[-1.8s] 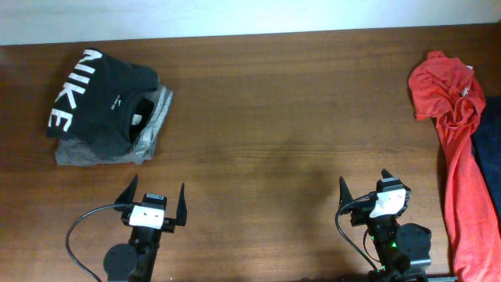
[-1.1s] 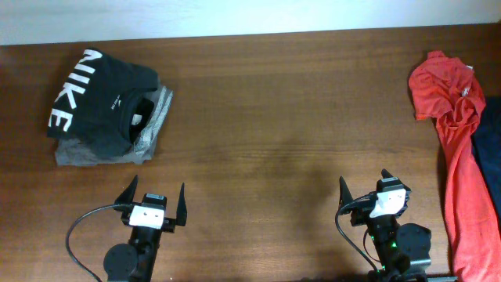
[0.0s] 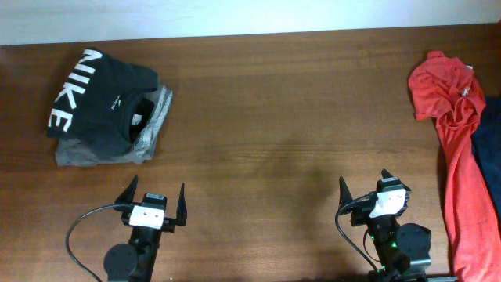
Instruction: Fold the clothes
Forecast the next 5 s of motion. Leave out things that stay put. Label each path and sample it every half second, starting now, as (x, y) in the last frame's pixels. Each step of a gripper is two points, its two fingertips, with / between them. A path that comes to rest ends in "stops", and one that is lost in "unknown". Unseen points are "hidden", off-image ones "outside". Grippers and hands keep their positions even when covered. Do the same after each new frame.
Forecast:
red t-shirt: (462, 164) (462, 164) (462, 164) (462, 164) (462, 164) (462, 164) (462, 164) (462, 164) (459, 164) (405, 150) (335, 149)
robot's left gripper: (137, 177)/(179, 184) (137, 177)/(179, 184) (136, 177)/(179, 183) (135, 172)/(180, 180) (124, 153)/(170, 159) (131, 100)/(174, 105) (153, 97)/(180, 101) (154, 93)/(180, 98) (154, 92)/(180, 97) (144, 90)/(170, 94) (68, 74)/(113, 74)
robot's right gripper: (342, 178)/(382, 171) (342, 178)/(382, 171) (337, 181)/(375, 171) (327, 184)/(361, 170) (350, 145)/(391, 145) (346, 118)/(382, 127) (412, 83)/(434, 97) (414, 102)/(431, 112) (408, 104)/(408, 104) (298, 89)/(298, 89) (200, 158)/(207, 153)

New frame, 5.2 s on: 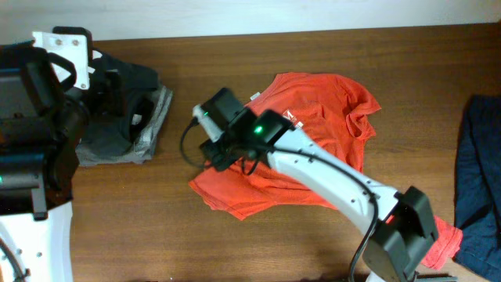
red t-shirt: (312, 155) (312, 155) (312, 155) (313, 155) (320, 152) (320, 152) (327, 149) (338, 145) (342, 143) (342, 143) (337, 143)
robot's left gripper: (69, 78)/(114, 78) (160, 90)/(181, 93) (207, 123)/(215, 124) (206, 123)/(214, 125) (205, 123)/(213, 125) (201, 122)/(219, 125) (215, 126)/(227, 129) (221, 139)/(232, 143) (220, 138)/(235, 143) (234, 131)/(248, 136) (234, 139)/(234, 139)
robot's right gripper: (209, 154)/(224, 143) (343, 96)/(359, 100) (359, 129)/(370, 133) (363, 134)/(364, 134) (391, 78)/(411, 86) (385, 130)/(403, 139) (384, 147)/(384, 147) (422, 80)/(449, 89) (390, 107)/(423, 119) (381, 111)/(410, 125) (380, 113)/(410, 128)

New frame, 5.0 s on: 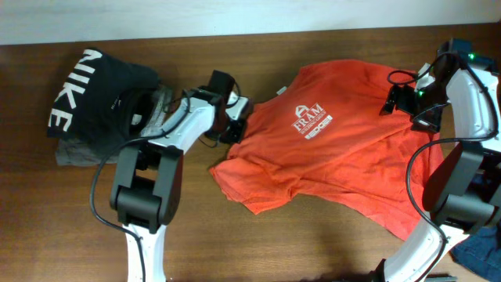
red t-shirt: (341, 143) (291, 145) (287, 144) (288, 141) (289, 139) (292, 138) (310, 153) (300, 148) (270, 133) stops
robot's left gripper: (238, 139)/(238, 139) (163, 141)/(163, 141) (160, 141)/(160, 141) (160, 141)/(160, 141) (160, 141)/(160, 141) (166, 140)/(168, 139) (207, 99)/(223, 101) (242, 96)/(242, 96) (183, 103)/(196, 103) (217, 85)/(234, 89) (181, 79)/(203, 84)
robot's right gripper: (380, 113)/(410, 128) (379, 117)/(408, 131) (360, 157)/(380, 162) (401, 125)/(401, 125) (418, 107)/(449, 116) (379, 135)/(379, 135) (415, 176)/(422, 183) (408, 133)/(419, 143) (333, 113)/(351, 117) (432, 95)/(443, 101) (392, 139)/(412, 153)

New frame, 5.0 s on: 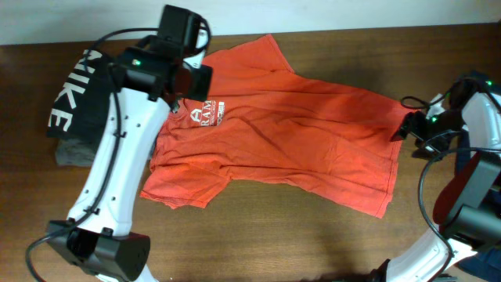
red t-shirt: (269, 129) (269, 129) (269, 129) (274, 124) (278, 121) (278, 121) (278, 121) (278, 122) (278, 124) (280, 128) (280, 128)
robot's left gripper: (178, 78)/(201, 83) (164, 86)/(187, 89) (194, 104)/(212, 107) (193, 104)/(212, 108) (191, 103)/(214, 108) (165, 102)/(197, 110) (130, 118)/(169, 121) (164, 169)/(195, 169) (178, 192)/(207, 191) (193, 206)/(219, 207) (200, 231)/(200, 231)
robot's right gripper: (389, 139)/(410, 154) (372, 122)/(373, 122) (366, 115)/(367, 116) (361, 79)/(361, 79) (382, 52)/(393, 63) (435, 46)/(459, 59) (409, 123)/(433, 139) (370, 182)/(386, 197) (385, 194)/(385, 194) (394, 192)/(394, 192) (396, 194)/(396, 194)

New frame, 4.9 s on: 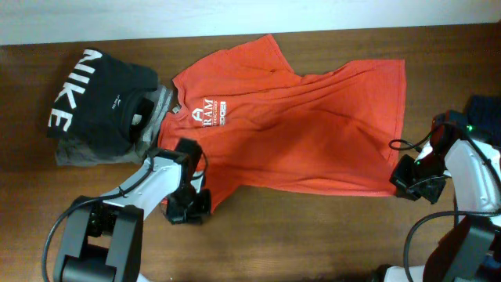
robot's left gripper: (200, 222)/(200, 222) (190, 217)/(215, 212) (171, 215)/(204, 199) (151, 194)/(172, 178) (160, 216)/(160, 216) (150, 202)/(150, 202) (150, 202)/(150, 202) (150, 201)/(150, 201) (150, 201)/(150, 201) (152, 200)/(152, 200) (155, 197)/(155, 197)
robot's right gripper: (396, 193)/(396, 194) (397, 192)/(397, 192) (397, 191)/(397, 191) (397, 189)/(398, 190) (399, 188)/(399, 189) (394, 187)/(416, 201) (379, 201)/(396, 214) (387, 185)/(387, 185) (388, 159)/(388, 159) (385, 167)/(385, 167) (396, 192)/(396, 192)

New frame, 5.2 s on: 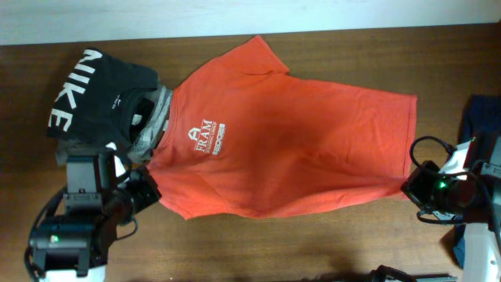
red t-shirt: (276, 139) (282, 131) stops
robot's left gripper: (149, 181)/(149, 181) (162, 146)/(162, 146) (178, 124)/(178, 124) (173, 118)/(173, 118) (167, 117)/(169, 116) (164, 125)/(188, 118) (181, 43)/(206, 44) (230, 56)/(258, 61) (217, 64)/(232, 66) (205, 65)/(236, 68) (170, 74)/(208, 76)
robot's right gripper: (405, 185)/(405, 186) (399, 154)/(399, 154) (394, 148)/(394, 148) (397, 145)/(397, 145) (398, 148)/(403, 153) (394, 149)/(403, 156) (416, 89)/(434, 102) (408, 106)/(425, 119) (407, 108)/(424, 121) (409, 117)/(429, 131) (379, 173)/(398, 189)

